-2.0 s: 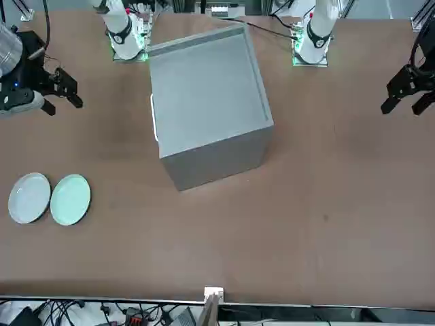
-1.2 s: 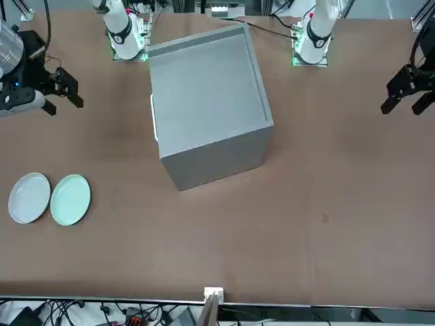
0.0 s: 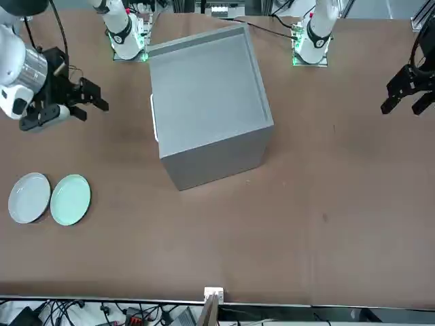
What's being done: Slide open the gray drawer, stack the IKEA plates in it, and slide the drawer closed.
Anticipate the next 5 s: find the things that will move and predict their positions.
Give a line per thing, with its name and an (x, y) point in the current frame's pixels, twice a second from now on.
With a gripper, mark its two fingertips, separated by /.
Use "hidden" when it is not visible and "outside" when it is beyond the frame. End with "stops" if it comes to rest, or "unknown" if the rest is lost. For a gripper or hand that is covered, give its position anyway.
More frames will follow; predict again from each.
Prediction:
left gripper: (107, 109)/(85, 119) (123, 122)/(111, 128) (145, 124)/(141, 128) (155, 121)/(152, 125) (159, 121)/(156, 125) (159, 122)/(157, 126) (159, 122)/(156, 127) (157, 120)/(152, 129) (157, 119)/(151, 130) (157, 122)/(153, 130) (157, 124)/(155, 130)

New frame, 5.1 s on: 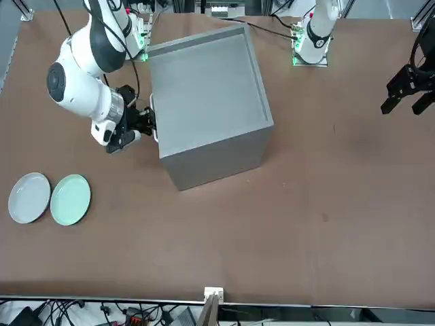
gray drawer with wooden interior: (198, 111) (188, 114) (171, 118) (158, 122) (143, 126) stops
left gripper: (157, 125)/(155, 130) (147, 129)/(145, 133) (130, 134)/(128, 139) (117, 137)/(115, 142) (100, 141)/(98, 145) (87, 144)/(80, 149) (75, 146)/(61, 152) (63, 149)/(43, 155) (55, 166)/(49, 168) (58, 174)/(52, 176) (63, 180)/(57, 183)

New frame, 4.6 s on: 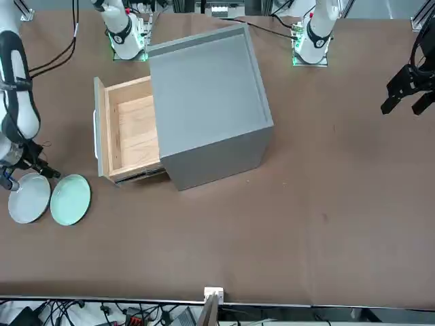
mint green plate: (71, 200) (71, 200) (71, 200) (70, 200) (70, 200) (67, 197) (43, 183) (47, 159) (70, 137) (101, 122) (122, 115)
left gripper: (60, 175)/(54, 177) (64, 182)/(58, 185) (66, 185)/(60, 188) (63, 184)/(59, 188) (61, 184)/(57, 187) (54, 183)/(52, 185) (31, 168)/(29, 170) (32, 146)/(30, 149) (53, 127)/(51, 130) (83, 116)/(81, 119) (102, 111)/(100, 114)

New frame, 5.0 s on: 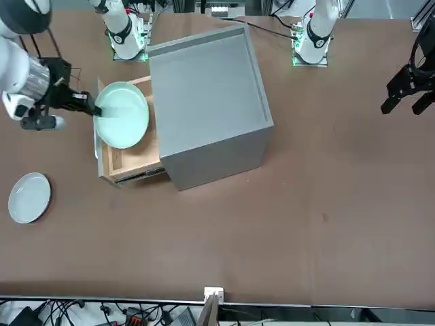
mint green plate: (122, 115) (141, 119) (143, 123) (145, 128) stops
left gripper: (102, 111)/(100, 114) (121, 111)/(119, 115) (96, 123)/(93, 126) (71, 134)/(67, 137) (48, 153)/(42, 157) (34, 171)/(27, 175) (32, 176)/(24, 180) (32, 180)/(23, 184) (33, 180)/(24, 184) (35, 180)/(28, 182) (33, 179)/(29, 181)

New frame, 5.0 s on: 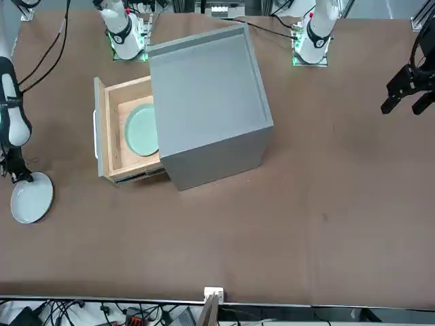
pale gray-white plate: (32, 198) (30, 196) (27, 192) (36, 167) (58, 142) (90, 125) (111, 119) (126, 115) (140, 120) (145, 128) (145, 130)
left gripper: (33, 179)/(29, 181) (26, 177)/(22, 180) (19, 174)/(16, 177) (26, 155)/(24, 158) (45, 137)/(42, 141) (73, 126)/(71, 129) (92, 123)/(90, 126) (108, 119)/(107, 122) (123, 118)/(120, 122) (124, 121)/(120, 124) (103, 124)/(95, 129)

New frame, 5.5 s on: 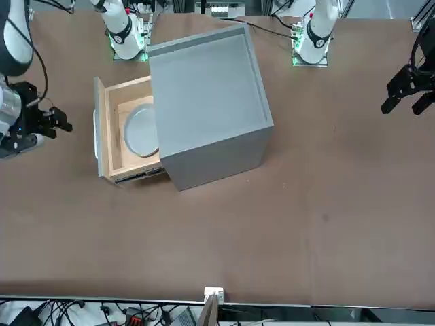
gray drawer with wooden interior: (143, 126) (151, 123) (160, 121) (169, 119) (184, 115) (194, 112) (198, 111) stops
pale gray-white plate: (145, 130) (153, 127) (162, 125) (170, 123) hidden hidden hidden hidden hidden hidden hidden
left gripper: (71, 128)/(56, 136) (89, 132)/(78, 138) (107, 135)/(101, 140) (124, 139)/(123, 143) (141, 134)/(140, 138) (152, 130)/(151, 134) (157, 128)/(156, 132) (156, 128)/(155, 132) (154, 130)/(153, 134) (128, 130)/(117, 136) (101, 130)/(80, 137)

